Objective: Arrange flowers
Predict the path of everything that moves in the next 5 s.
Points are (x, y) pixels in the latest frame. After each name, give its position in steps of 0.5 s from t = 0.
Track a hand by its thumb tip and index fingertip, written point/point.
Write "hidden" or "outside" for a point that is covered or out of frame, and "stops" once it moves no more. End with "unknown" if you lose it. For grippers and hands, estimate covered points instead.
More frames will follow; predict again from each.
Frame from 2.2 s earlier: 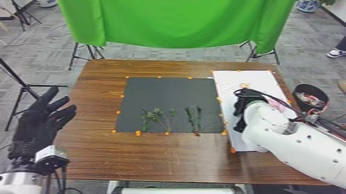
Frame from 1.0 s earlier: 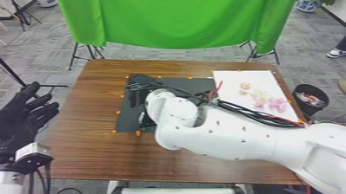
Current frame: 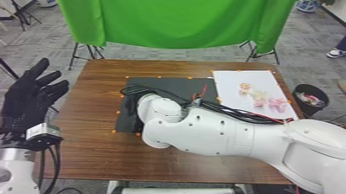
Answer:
left hand: (67, 89)/(67, 82) (66, 90)/(66, 83) (65, 90)/(65, 83) (65, 96)/(65, 89) (64, 106)/(65, 99) (64, 116)/(65, 109) (65, 119)/(66, 112) (67, 120)/(67, 113) (69, 119)/(69, 112) (70, 118)/(70, 111) (71, 118)/(71, 111)
right hand: (134, 115)/(129, 114) (135, 115)/(129, 115) (136, 115)/(128, 116) (137, 111)/(126, 110) (140, 104)/(124, 101) (142, 97)/(122, 92) (198, 86)/(178, 79) (243, 84)/(225, 75) (253, 97)/(238, 90) (261, 108)/(249, 103) (262, 109)/(255, 112)

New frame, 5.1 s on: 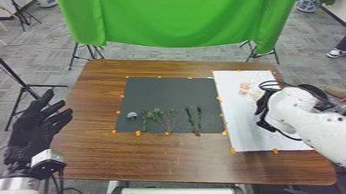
left hand: (71, 117)/(71, 110) (71, 118)/(71, 111) (69, 118)/(69, 111) (64, 116)/(65, 110) (67, 106)/(67, 100) (70, 102)/(71, 95) (74, 99)/(75, 92) (75, 100)/(76, 93) (74, 104)/(75, 98) (78, 108)/(78, 101) (77, 114)/(78, 108)
right hand: (262, 109)/(256, 113) (257, 107)/(252, 108) (243, 100)/(237, 101) (176, 96)/(170, 96) (139, 109)/(133, 109) (139, 113)/(132, 110) (139, 114)/(132, 111) (142, 114)/(135, 110) (144, 114)/(136, 110) (142, 113)/(125, 107) (142, 110)/(121, 102)

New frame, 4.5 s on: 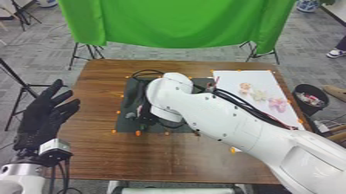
left hand: (78, 108)/(78, 101) (77, 114)/(78, 108) (77, 117)/(78, 110) (82, 119)/(83, 113) (86, 122)/(88, 115) (90, 124)/(92, 117) stops
right hand: (142, 113)/(125, 107) (142, 110)/(121, 102) (134, 116)/(113, 114) (180, 107)/(161, 106) (226, 99)/(210, 97) (266, 95)/(252, 93) (278, 106)/(267, 104) (276, 108)/(265, 106) (276, 109)/(267, 108) (276, 110)/(269, 109) (241, 105)/(235, 105)

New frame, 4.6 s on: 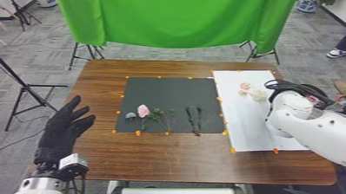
left hand: (92, 123)/(94, 116) (90, 122)/(91, 116) (87, 122)/(89, 116) (88, 119)/(90, 113) (95, 114)/(96, 107) (96, 113)/(97, 107) (97, 113)/(98, 107) (98, 114)/(100, 108) (98, 115)/(100, 108) (92, 123)/(94, 116) (93, 126)/(95, 120)
right hand: (276, 110)/(270, 109) (232, 104)/(226, 103) (187, 98)/(182, 97) (160, 99)/(154, 98) (157, 110)/(152, 110) (156, 115)/(150, 114) (156, 115)/(150, 114) (156, 115)/(148, 114) (157, 114)/(146, 110) (158, 102)/(143, 98) (202, 80)/(186, 76)

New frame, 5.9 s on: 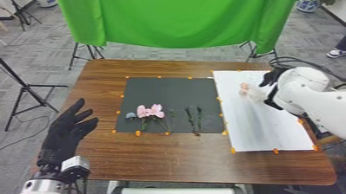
small round cream flower: (243, 93) (243, 93) hidden hidden hidden hidden hidden hidden hidden hidden (168, 110)
right hand: (272, 88)/(259, 86) (252, 95)/(241, 94) (246, 97)/(235, 98) (245, 98)/(237, 99) (244, 99)/(239, 100) (242, 95)/(236, 95) (219, 86)/(214, 87) (179, 99)/(173, 99) (171, 110)/(165, 109) stops

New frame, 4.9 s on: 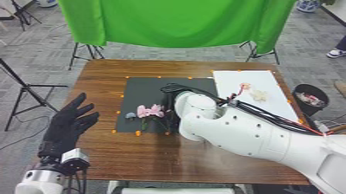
pale yellow flower: (259, 95) (259, 95) hidden (259, 95) (259, 95) (259, 95) hidden hidden hidden hidden (196, 94)
left hand: (97, 120)/(98, 114) (93, 124)/(95, 117) (91, 127)/(93, 120) (94, 128)/(96, 121) (94, 127)/(96, 120) (94, 125)/(96, 119) (95, 125)/(97, 119) (96, 125)/(98, 119) (96, 125)/(98, 119) (95, 125)/(97, 119) (93, 126)/(95, 120)
right hand: (172, 112)/(165, 110) (179, 105)/(168, 100) (216, 83)/(201, 81) (271, 85)/(259, 85) (272, 95)/(260, 95) (262, 99)/(251, 101) (256, 100)/(245, 101) (252, 101)/(245, 101) (252, 94)/(246, 95) (229, 96)/(223, 96) (200, 99)/(195, 99)

